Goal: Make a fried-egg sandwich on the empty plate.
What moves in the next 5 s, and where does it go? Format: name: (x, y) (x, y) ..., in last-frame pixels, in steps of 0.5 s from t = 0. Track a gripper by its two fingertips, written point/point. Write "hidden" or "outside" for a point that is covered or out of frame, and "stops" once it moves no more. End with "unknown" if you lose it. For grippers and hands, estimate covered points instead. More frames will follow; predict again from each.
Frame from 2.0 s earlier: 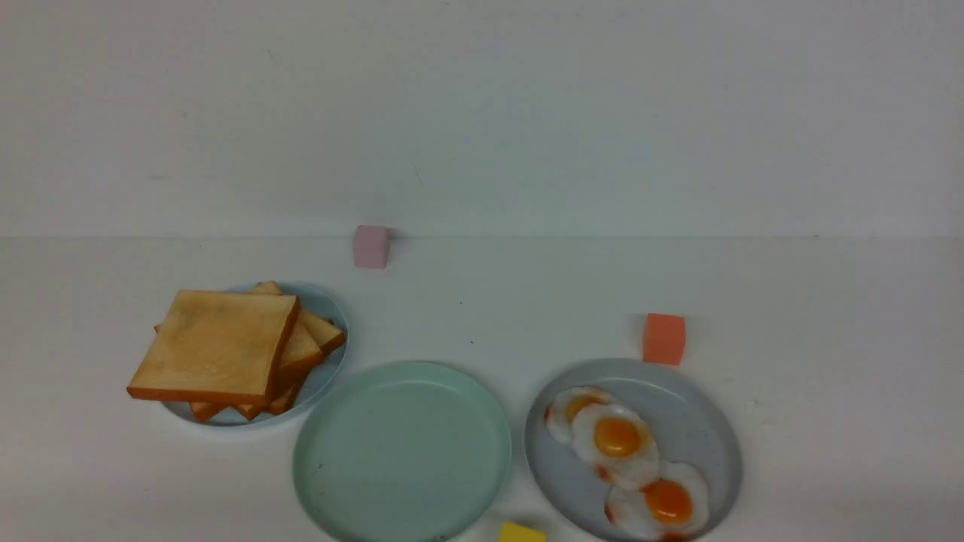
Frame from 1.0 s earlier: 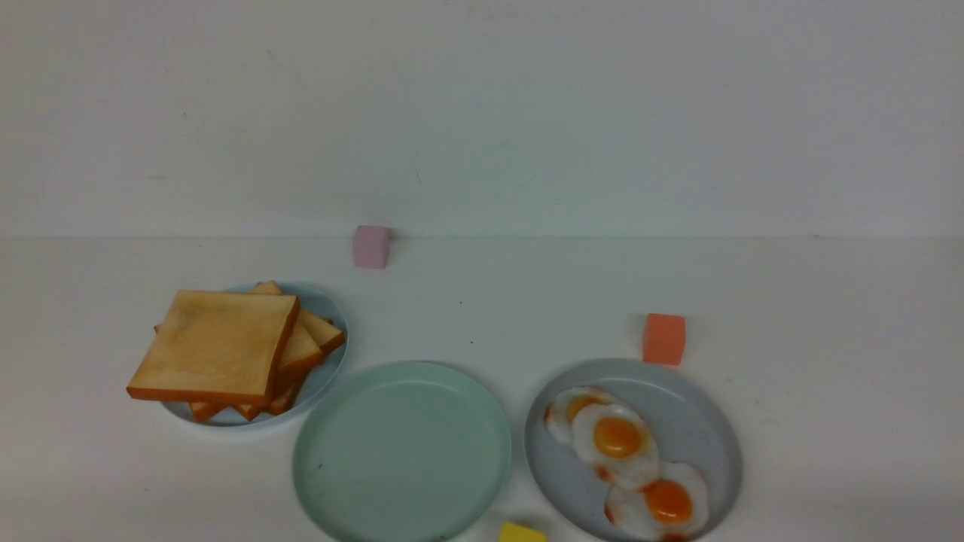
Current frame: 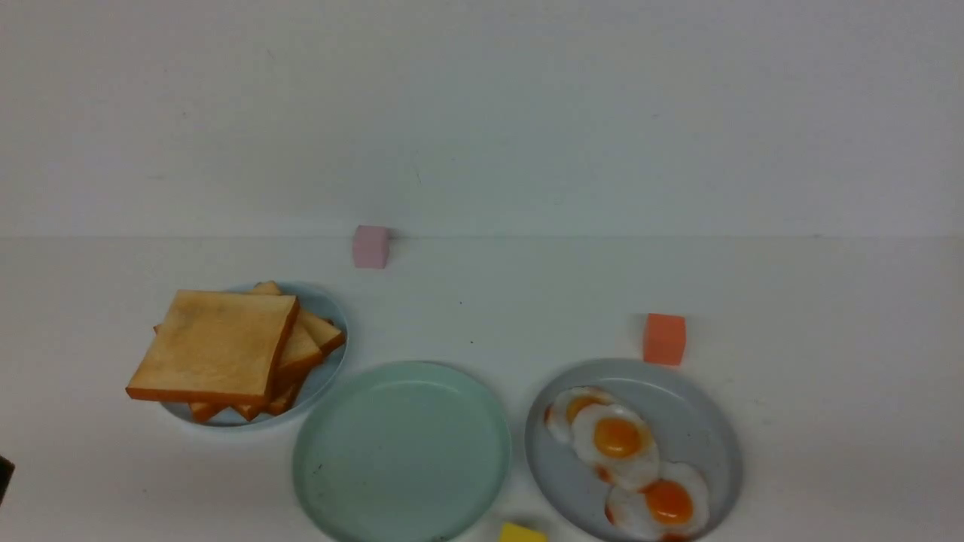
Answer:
toast slice: (215, 346) (215, 346) (215, 346) (215, 346) (215, 346) (215, 345) (236, 338) (323, 337) (358, 389) (392, 441) (399, 452)
robot's left gripper: outside outside (21, 341)/(64, 327) (83, 384)/(120, 365) (111, 368)/(162, 335) (132, 375)/(174, 352) (154, 369)/(157, 367) (281, 401)/(283, 400) (335, 455)/(342, 453) (310, 441)/(352, 426) (243, 454)/(260, 452)
robot's right gripper: outside outside outside (835, 403)/(866, 408) (735, 383)/(756, 387) (733, 382)/(754, 385) (733, 381)/(753, 384) (732, 379)/(752, 383) (728, 373)/(748, 377) (729, 357)/(749, 362) (695, 223)/(710, 234)

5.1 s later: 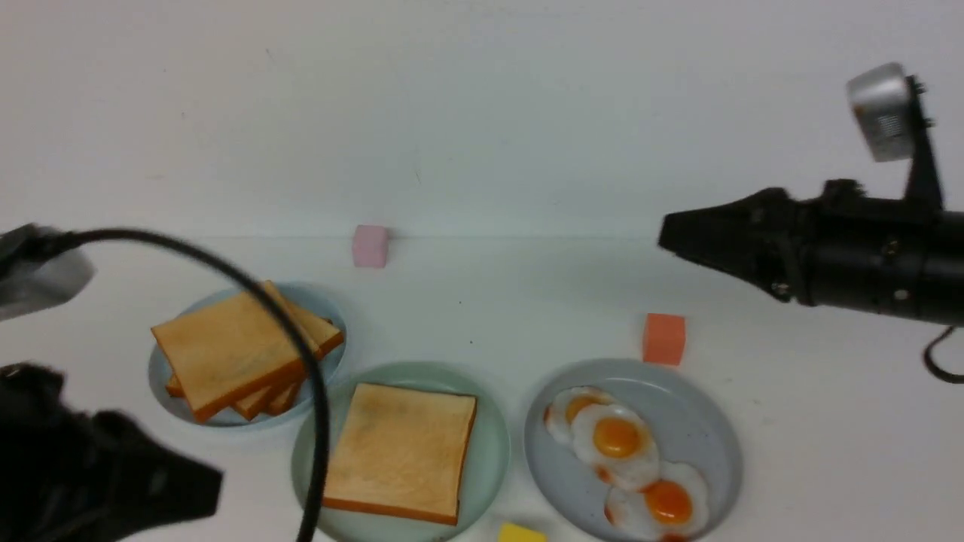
fried egg: (615, 444) (615, 444) (615, 444) (615, 444) (615, 444) (615, 444) (615, 444) (615, 444) (613, 444) (593, 441) (516, 438)
robot's left gripper: (204, 486)/(215, 486) outside outside outside outside outside outside outside outside outside outside
robot's right gripper: (660, 234)/(675, 242) (624, 286)/(647, 288) (619, 268)/(642, 276) (580, 285)/(601, 293) (617, 384)/(647, 382) (650, 402)/(686, 388) (658, 403)/(682, 401) (636, 424)/(661, 426) (622, 428)/(645, 432) (633, 429)/(636, 429) (587, 374)/(590, 373)

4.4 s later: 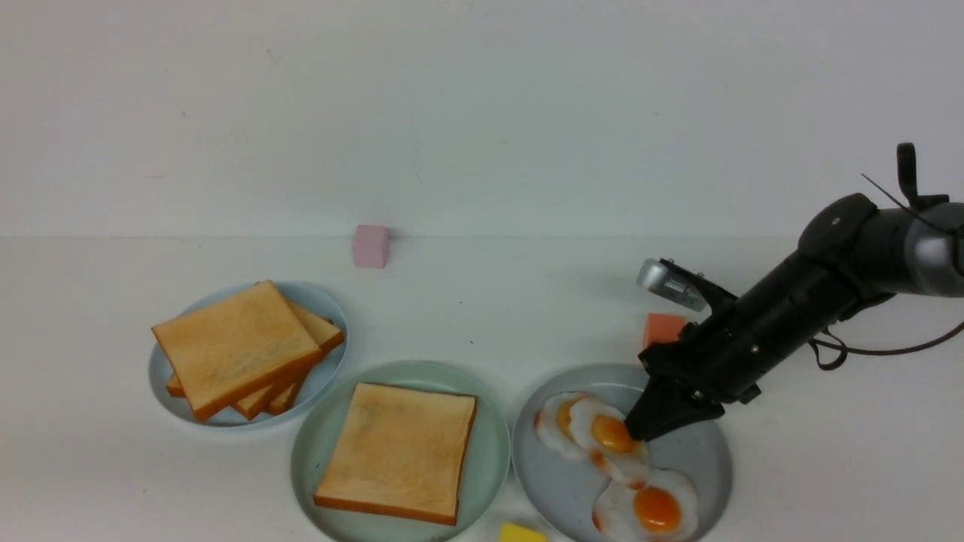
toast slice: (236, 348) (236, 348) (236, 348) (236, 348) (236, 348) (236, 348) (236, 348) (236, 346) (236, 343) (236, 340) (316, 371)
fried egg: (608, 441) (531, 438) (454, 436) (390, 435) (392, 434) (392, 434) (392, 434) (392, 434) (392, 434) (392, 434) hidden
robot's left gripper: outside outside outside outside (24, 424)/(57, 417) (125, 352)/(166, 332) (176, 368)/(218, 342) (178, 373)/(219, 347) (190, 384)/(217, 367) (185, 354)/(193, 350) (348, 406)/(356, 406)
robot's right gripper: (632, 432)/(635, 433) (627, 387)/(629, 387) (410, 385)/(413, 383) (405, 407)/(428, 390) (472, 282)/(516, 254) (583, 406)/(627, 369) (599, 448)/(642, 410) (595, 446)/(638, 408) (593, 446)/(637, 409) (598, 456)/(641, 417) (598, 456)/(641, 417)

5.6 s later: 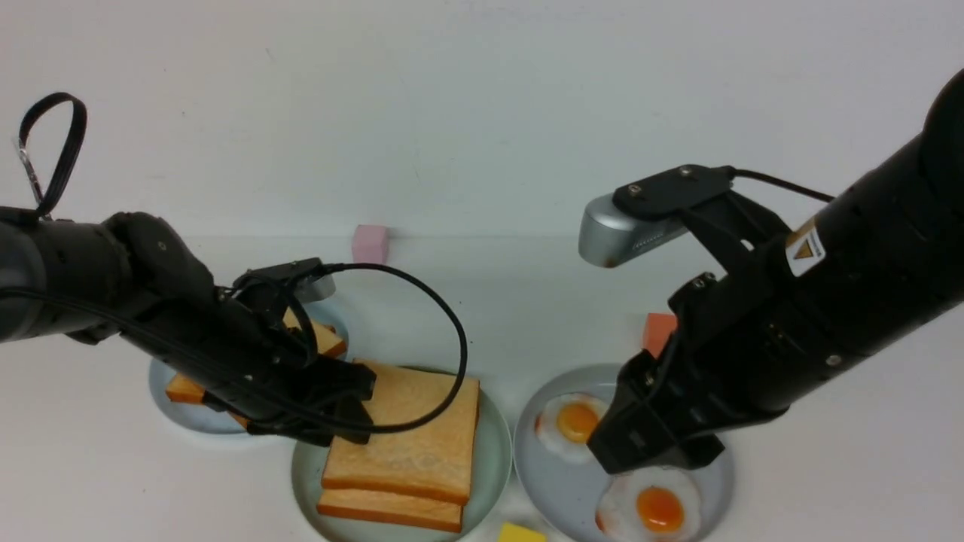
robot's left gripper: (339, 435)/(370, 434) (193, 395)/(269, 394) outside outside outside outside stops
robot's right gripper: (599, 454)/(640, 417) (695, 416)/(695, 416) (840, 481)/(841, 481) (866, 509)/(867, 508) (865, 510)/(867, 508) (865, 511)/(868, 508) (863, 513)/(869, 507) outside outside stops

